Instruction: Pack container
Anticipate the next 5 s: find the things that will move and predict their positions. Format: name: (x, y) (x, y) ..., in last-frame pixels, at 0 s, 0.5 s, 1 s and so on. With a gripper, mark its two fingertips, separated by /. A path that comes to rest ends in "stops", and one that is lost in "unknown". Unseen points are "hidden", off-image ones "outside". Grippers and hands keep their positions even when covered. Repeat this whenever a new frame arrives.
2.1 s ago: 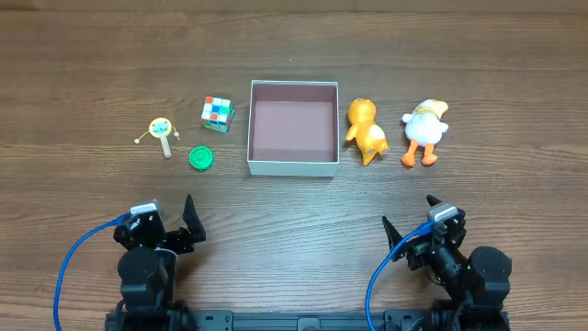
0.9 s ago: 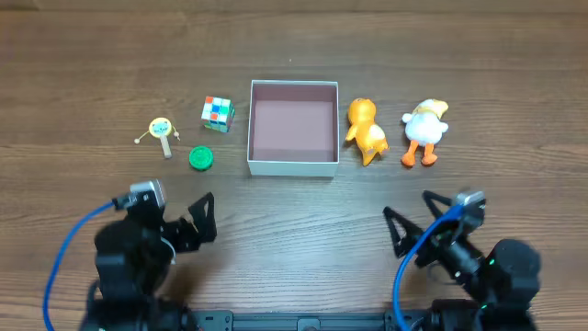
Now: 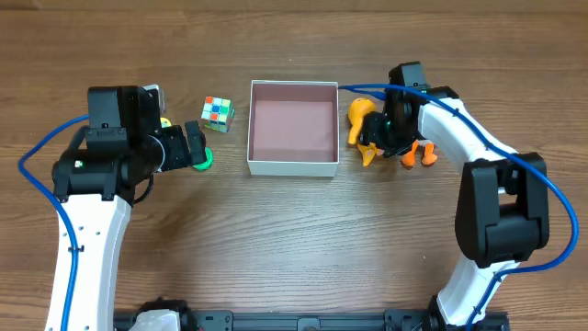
orange rubber animal toy: (366, 131) (316, 114) (277, 116) (279, 136) stops
white plush duck: (424, 131) (424, 131) (424, 131) (424, 131) (422, 129) (359, 115) (310, 119) (311, 126) stops
robot's left gripper: (155, 150)/(203, 139) (155, 150)/(203, 139) (155, 150)/(203, 139) (155, 150)/(203, 139) (155, 150)/(203, 139) (155, 150)/(203, 139) (155, 150)/(203, 139) (155, 149)/(203, 138) (168, 106)/(209, 98) (194, 106)/(230, 115) (205, 113)/(226, 117)
robot's right gripper: (363, 144)/(385, 148) (327, 98)/(336, 97) (268, 141)/(291, 141) (379, 71)/(425, 82) (408, 128)/(435, 138) (346, 104)/(360, 105) (296, 133)/(321, 133) (421, 80)/(473, 100) (488, 97)/(523, 136) stops

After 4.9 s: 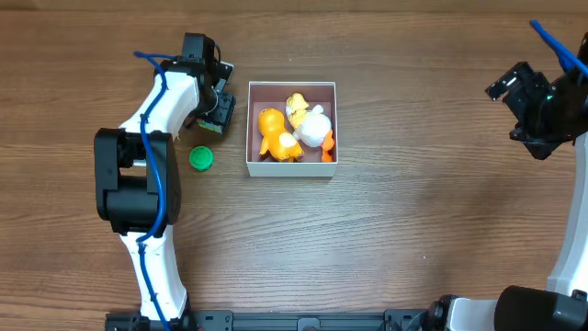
small Rubik's cube: (216, 116) (248, 88) (319, 149) (322, 153) stops
green round plastic toy: (201, 158) (201, 158) (201, 158) (201, 158) (201, 158) (202, 159) (203, 162) (217, 161) (282, 140) (310, 143) (304, 139)
robot's left gripper: (205, 110)/(228, 116) (241, 81)/(265, 84) (311, 145)/(333, 148) (297, 131)/(336, 135) (142, 125)/(183, 115) (165, 161)/(195, 149) (193, 167)/(223, 161) (195, 162)/(213, 159) (271, 106)/(292, 107) (288, 140)/(325, 143) (137, 120)/(183, 103)

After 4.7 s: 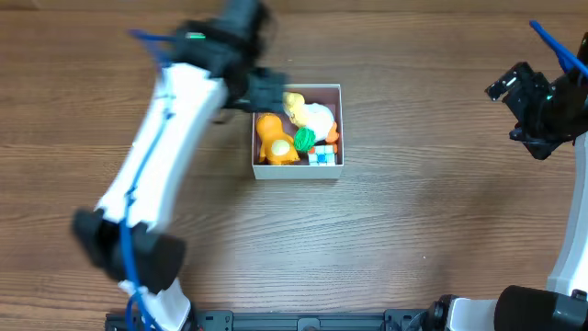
yellow wooden rattle drum: hidden hidden (161, 135) (190, 116) (264, 98) (290, 121) stops
robot's left gripper: (230, 106)/(280, 104) (159, 165)/(191, 148) (169, 153)/(182, 145) (181, 141)/(183, 140) (296, 117)/(301, 117) (251, 110)/(281, 105) (97, 134)/(167, 115) (109, 125)/(177, 108) (120, 119)/(186, 103) stops
robot's right gripper: (487, 97)/(523, 136) (487, 97)/(523, 136) (487, 97)/(523, 136) (487, 97)/(523, 136) (487, 97)/(522, 136) (487, 97)/(523, 136) (487, 97)/(523, 136) (438, 116)/(487, 140) (463, 145)/(519, 160) (434, 201)/(481, 212) (434, 212)/(479, 225)

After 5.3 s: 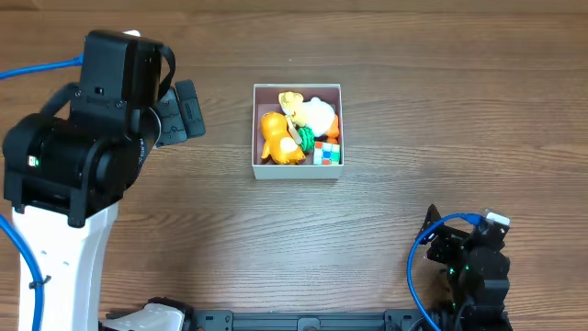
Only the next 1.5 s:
robot's left gripper: (121, 119)/(186, 103) (70, 148)/(137, 136) (141, 194)/(192, 193) (148, 200)/(196, 200)

